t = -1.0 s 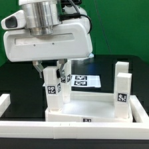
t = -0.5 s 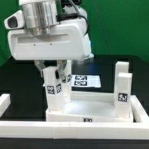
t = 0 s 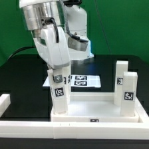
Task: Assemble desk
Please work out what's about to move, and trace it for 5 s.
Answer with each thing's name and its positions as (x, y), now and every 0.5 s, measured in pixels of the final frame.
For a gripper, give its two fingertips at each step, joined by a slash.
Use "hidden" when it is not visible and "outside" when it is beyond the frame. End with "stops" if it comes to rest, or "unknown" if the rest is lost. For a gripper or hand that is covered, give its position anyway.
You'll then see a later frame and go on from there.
white desk leg: (58, 91) (58, 91) (59, 92) (61, 92) (61, 93) (61, 93) (61, 94) (61, 94) (61, 94) (61, 95) (60, 95)
gripper: (55, 79)/(58, 81) (54, 78)/(69, 82) (50, 79)/(74, 80) (48, 79)/(75, 78) (56, 79)/(67, 79) (65, 78)/(70, 81) (66, 79)/(67, 82) (53, 79)/(72, 81) (45, 82)/(73, 80) (54, 82)/(66, 82) (55, 81)/(63, 83)

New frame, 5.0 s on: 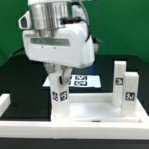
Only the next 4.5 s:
gripper: (55, 81)/(63, 83) (61, 81)/(61, 84) (54, 83)/(67, 87) (54, 85)/(77, 87) (55, 86)/(74, 87) (57, 86)/(68, 87) (66, 84)/(68, 88) (68, 84)/(63, 88) (67, 84)/(62, 89) (77, 57)/(67, 61)

